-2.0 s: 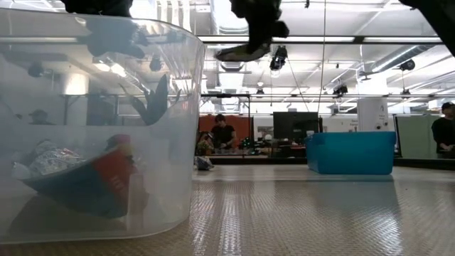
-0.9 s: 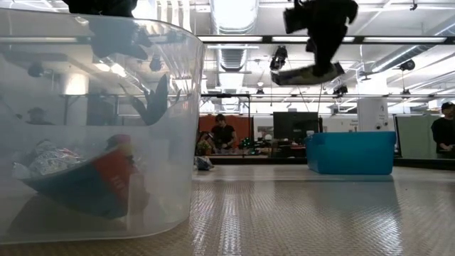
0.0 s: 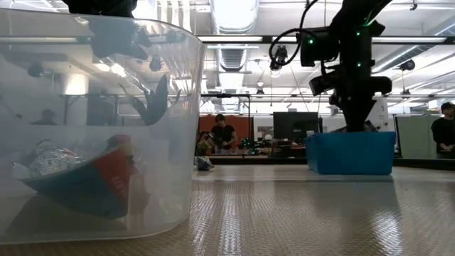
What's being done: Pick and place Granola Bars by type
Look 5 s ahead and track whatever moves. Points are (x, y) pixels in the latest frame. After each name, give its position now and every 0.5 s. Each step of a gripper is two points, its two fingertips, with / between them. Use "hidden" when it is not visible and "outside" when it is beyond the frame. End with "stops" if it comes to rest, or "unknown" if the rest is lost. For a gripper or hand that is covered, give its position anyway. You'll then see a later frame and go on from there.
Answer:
blue plastic bin: (350, 153) (330, 153) stops
robot's left gripper: (146, 49)/(149, 38) (146, 49)/(150, 38) (146, 49)/(150, 38) (146, 49)/(150, 37) (146, 51)/(151, 39) (161, 83)/(171, 73) (168, 114)/(181, 106) (176, 136)/(190, 129) (196, 151)/(210, 144) (199, 166)/(213, 159) (200, 166)/(206, 163)
robot's right gripper: (353, 138)/(353, 138) (340, 159)/(340, 159) (340, 166)/(339, 165) (336, 156)/(334, 154) (326, 127)/(326, 128) (305, 96)/(307, 100) (287, 66)/(290, 73) (282, 50)/(284, 59) (282, 48)/(284, 58) stops

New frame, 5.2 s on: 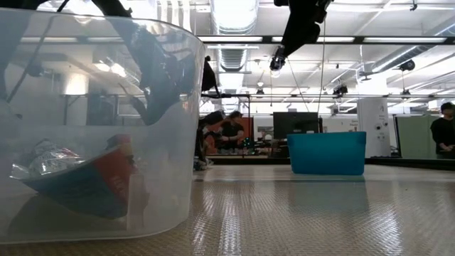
dark and silver granola bar: (199, 164) (213, 150) (226, 136) (236, 105) (242, 64) (248, 23) hidden hidden hidden hidden hidden
robot's left gripper: (201, 165)/(204, 164) (203, 165)/(203, 165) (223, 139)/(223, 139) (239, 104)/(239, 104) (241, 57)/(241, 57) (243, 20)/(243, 20) outside outside outside outside outside
robot's right gripper: (282, 46)/(284, 56) (281, 45)/(283, 55) (281, 45)/(283, 55) (281, 8)/(283, 22) outside outside outside outside outside outside outside

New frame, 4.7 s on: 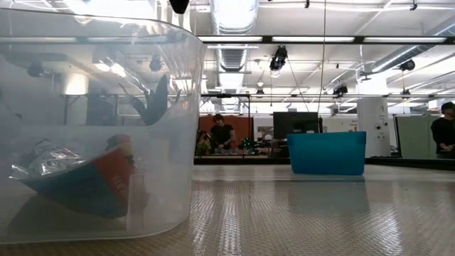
dark and silver granola bar: hidden hidden hidden (279, 19) (296, 38) (310, 77) (317, 112) hidden hidden hidden hidden
robot's right gripper: outside outside outside outside/(253, 1) (299, 43)/(298, 43) (305, 80)/(304, 80) (314, 123)/(313, 123) (321, 154)/(320, 153) (317, 157)/(315, 157) (298, 130)/(295, 130) (272, 47)/(271, 60)

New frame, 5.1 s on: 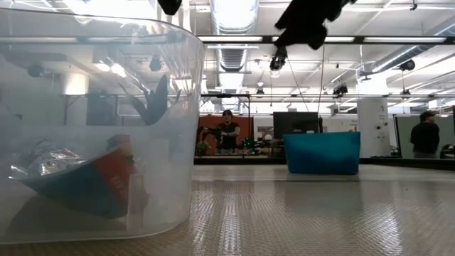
robot's left gripper: outside outside outside outside outside outside outside outside outside outside (191, 33)/(192, 24)
robot's right gripper: (275, 33)/(274, 48) outside/(306, 17) (343, 28)/(332, 44) (355, 62)/(345, 75) (353, 70)/(345, 81) (361, 71)/(353, 82) (373, 86)/(365, 93) (372, 91)/(367, 102) (374, 95)/(365, 99) stops

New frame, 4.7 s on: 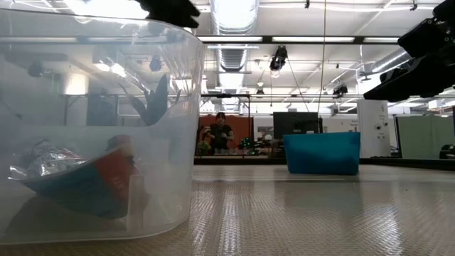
robot's left gripper: (198, 14)/(199, 4) (179, 60)/(178, 53) (159, 99)/(154, 97) (131, 133)/(126, 132) (124, 152)/(131, 148) (126, 167)/(137, 164) (129, 169)/(133, 168) (133, 159)/(134, 159) (145, 120)/(146, 120) (133, 72)/(134, 72) (96, 40)/(97, 39)

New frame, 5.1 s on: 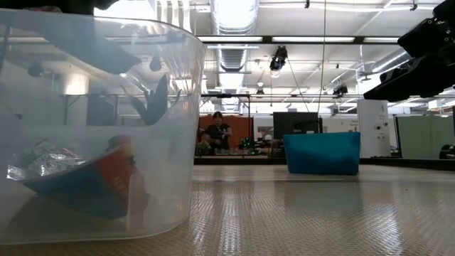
clear plastic bin: (98, 127) (98, 127) (98, 127) (98, 127) (95, 119) (88, 98) (89, 111) (89, 124) (90, 129) stops
blue and red granola bar: (84, 182) (84, 182) (84, 182) (84, 182) (81, 174) (77, 148) (73, 162) (70, 176) (68, 182) stops
blue and pink granola bar: (84, 43) (72, 49) (48, 79) (24, 124) (9, 148) (6, 156) (7, 169) (8, 181) (9, 186) stops
robot's left gripper: (88, 36)/(89, 35) (68, 23)/(69, 23) (30, 45)/(32, 45) outside outside outside outside (78, 11)/(88, 3) (150, 37)/(155, 31) (161, 73)/(166, 71) (133, 96)/(141, 102)

